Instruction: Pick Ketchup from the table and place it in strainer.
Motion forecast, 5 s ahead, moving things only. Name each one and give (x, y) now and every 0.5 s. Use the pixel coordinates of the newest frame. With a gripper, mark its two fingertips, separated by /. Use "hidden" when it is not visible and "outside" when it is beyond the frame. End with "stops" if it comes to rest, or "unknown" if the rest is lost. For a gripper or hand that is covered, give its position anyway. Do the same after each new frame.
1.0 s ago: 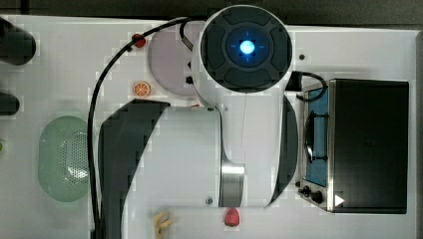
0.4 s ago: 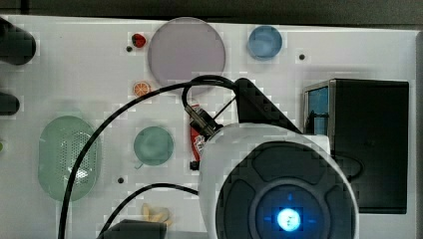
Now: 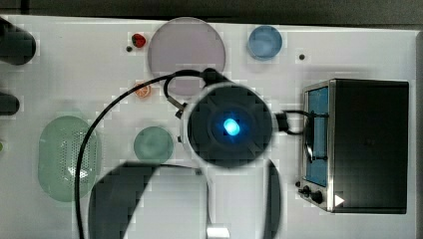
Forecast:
red ketchup bottle: hidden hidden hidden (200, 139) (200, 138) (201, 135) (191, 131) (165, 121) (94, 144) (65, 157) (70, 159)
gripper: (232, 148)/(195, 122) (219, 150)/(183, 144) (221, 139)/(188, 142) (219, 140)/(190, 143) (216, 146)/(189, 150) (213, 149)/(193, 152) (214, 148)/(193, 151) (183, 138)/(156, 141) (97, 161)/(68, 164) (55, 183)/(27, 184) (75, 176)/(41, 175)

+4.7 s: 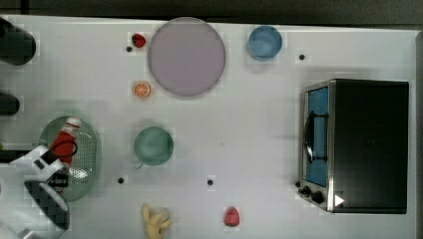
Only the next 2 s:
red ketchup bottle: (62, 158) (76, 159) stops
gripper: (60, 179)/(33, 180) (81, 176)/(48, 173) (77, 156)/(41, 151) (138, 136)/(103, 119) (239, 151)/(209, 116)

